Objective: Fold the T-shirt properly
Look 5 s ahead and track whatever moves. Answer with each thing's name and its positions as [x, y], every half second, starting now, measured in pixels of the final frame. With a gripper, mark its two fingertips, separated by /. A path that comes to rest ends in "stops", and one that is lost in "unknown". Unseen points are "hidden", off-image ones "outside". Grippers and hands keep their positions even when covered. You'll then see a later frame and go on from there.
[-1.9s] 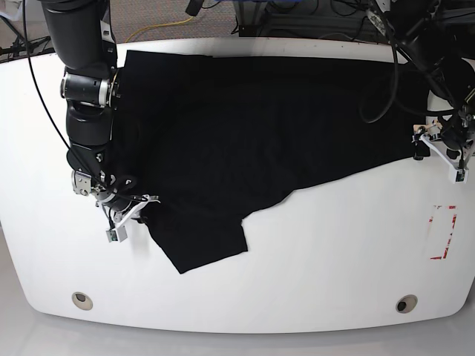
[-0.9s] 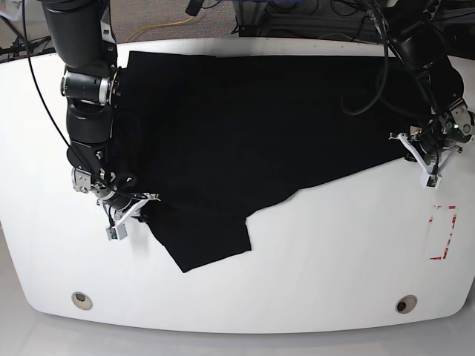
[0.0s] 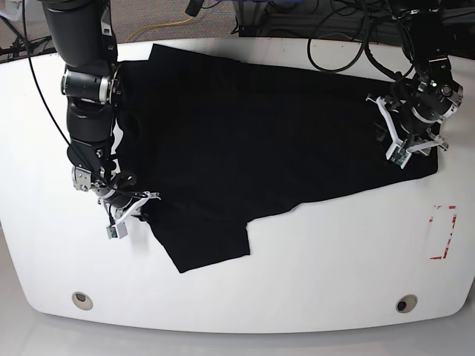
black T-shirt: [256, 143] [256, 143] [256, 143] [257, 143] [259, 143] [265, 141] [272, 139] [276, 126] [276, 116] stops
robot's left gripper: [399, 157]/[381, 146] [445, 183]/[419, 180] [458, 170]/[436, 174] [436, 176]/[418, 180] [435, 183]/[433, 184] [438, 186]/[436, 186] [446, 184]/[443, 184] [449, 175]/[447, 175] [457, 161]/[447, 160] [466, 152]/[449, 147] [474, 189]/[458, 189]
robot's right gripper: [150, 216]/[149, 216] [154, 216]/[152, 216] [155, 216]/[153, 216] [155, 216]/[153, 216] [150, 220]/[149, 220] [144, 240]/[142, 241] [133, 211]/[132, 212] [129, 162]/[127, 162] [134, 127]/[133, 128] stops

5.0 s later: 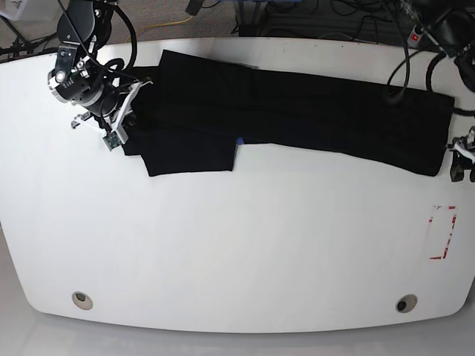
robot's left gripper: [474, 189]/[458, 189] [449, 190]/[434, 190] [435, 177]/[420, 177] [440, 183]/[439, 183] [464, 166]/[444, 164] outside/[468, 169] outside/[461, 149] [457, 154]/[436, 155] [457, 148]/[434, 148] [457, 149]/[435, 149] [445, 142]/[422, 141]
robot's right gripper: [134, 124]/[132, 124] [143, 126]/[142, 127] [143, 127]/[142, 127] [144, 126]/[142, 127] [144, 127]/[143, 127] [150, 127]/[140, 130] [145, 129]/[115, 134] [154, 162]/[124, 167] [170, 170]/[145, 175] [169, 169]/[168, 169] [167, 142]/[166, 142]

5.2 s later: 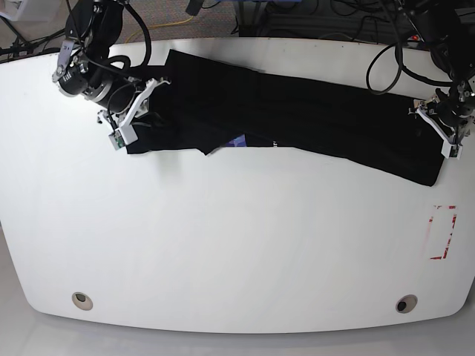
black T-shirt: [279, 113] [276, 111] [276, 112] [275, 115] [269, 129] [264, 134] [264, 134] [265, 133] [262, 132] [242, 134] [225, 136]
robot's left gripper: [439, 142]/[417, 140] [440, 143]/[417, 140] [453, 157]/[429, 156] [455, 151]/[431, 150] [457, 140]/[435, 143] [451, 149]/[429, 155] [430, 159]/[411, 166] [403, 160]/[399, 160] [404, 160]/[401, 160] [326, 171]/[323, 170] [279, 169]/[276, 168]
robot's right gripper: [166, 124]/[165, 124] [140, 108]/[119, 111] [172, 107]/[147, 118] [167, 109]/[158, 112] [153, 141]/[144, 144] [151, 144]/[143, 147] [152, 143]/[143, 146] [152, 143]/[143, 146] [156, 144]/[147, 146] stops

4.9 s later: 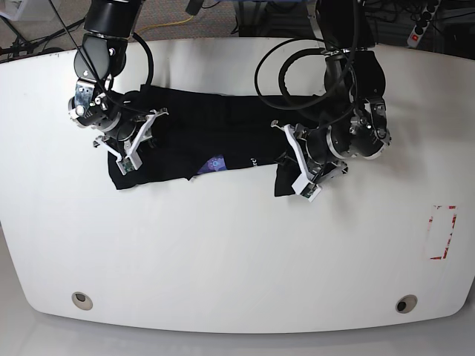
robot's left gripper: [280, 169]/[277, 167] [259, 174]/[245, 162] [225, 191]/[204, 171] [330, 185]/[306, 175] [310, 161]/[300, 156] [253, 146]/[248, 134] [311, 180]/[302, 172] [337, 152]/[328, 146] [335, 154]/[326, 149] [335, 154]/[325, 149] [319, 150]/[310, 146]
robot's right gripper: [156, 144]/[147, 147] [156, 144]/[147, 147] [156, 144]/[148, 147] [156, 144]/[148, 147] [161, 145]/[153, 147] [162, 145]/[154, 147] [166, 152]/[143, 159] [116, 173]/[90, 167] [134, 158]/[113, 150] [146, 148]/[137, 146] [139, 153]/[135, 153]

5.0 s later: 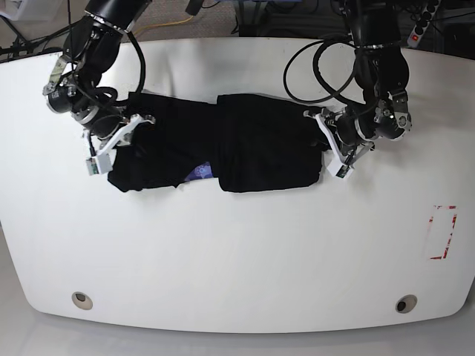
black T-shirt: [220, 142] [249, 149] [251, 148] [252, 146] [258, 144] [264, 142] [264, 143] [256, 147] [250, 155] stops
robot's left gripper: [318, 151]/[308, 147] [306, 145]/[297, 142] [306, 145]/[297, 142] [335, 154]/[325, 150] [403, 149]/[394, 146] [376, 156]/[366, 150] [319, 149]/[311, 140] [313, 137]/[305, 129] [333, 154]/[325, 145] [319, 134]/[311, 125] [312, 135]/[305, 126]
robot's right gripper: [144, 153]/[140, 153] [243, 159]/[239, 161] [274, 158]/[254, 165] [296, 161]/[272, 174] [267, 133]/[254, 140] [301, 121]/[290, 132] [243, 174]/[231, 181] [228, 191]/[218, 197] [206, 201]/[195, 207] [204, 219]/[193, 224] [192, 195]/[182, 200]

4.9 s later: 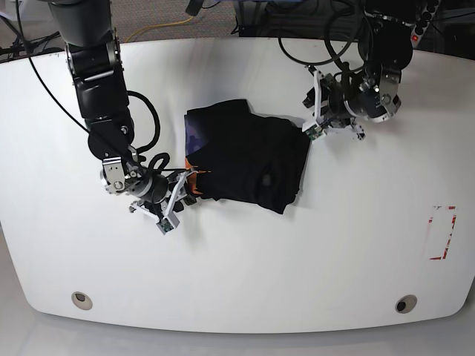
black T-shirt: [249, 156] [257, 152] [271, 147] [271, 147] [253, 142] [235, 139] [251, 141] [281, 146] [283, 147] [314, 152] [436, 148]
robot's left gripper: [312, 122]/[304, 113] [322, 175]/[315, 167] [336, 203]/[328, 196] [348, 190]/[339, 181] [325, 155]/[316, 147] [324, 155]/[315, 147] [319, 165]/[310, 157] [317, 176]/[296, 162] [293, 164]/[266, 151] [324, 168]/[298, 159] [448, 153]/[426, 144]
robot's right gripper: [192, 202]/[181, 207] [201, 162]/[192, 169] [201, 138]/[190, 146] [221, 147]/[210, 156] [207, 144]/[197, 150] [172, 150]/[161, 156] [200, 122]/[189, 128] [241, 109]/[230, 116] [209, 124]/[198, 130] [193, 129]/[182, 134] [194, 140]/[183, 145]

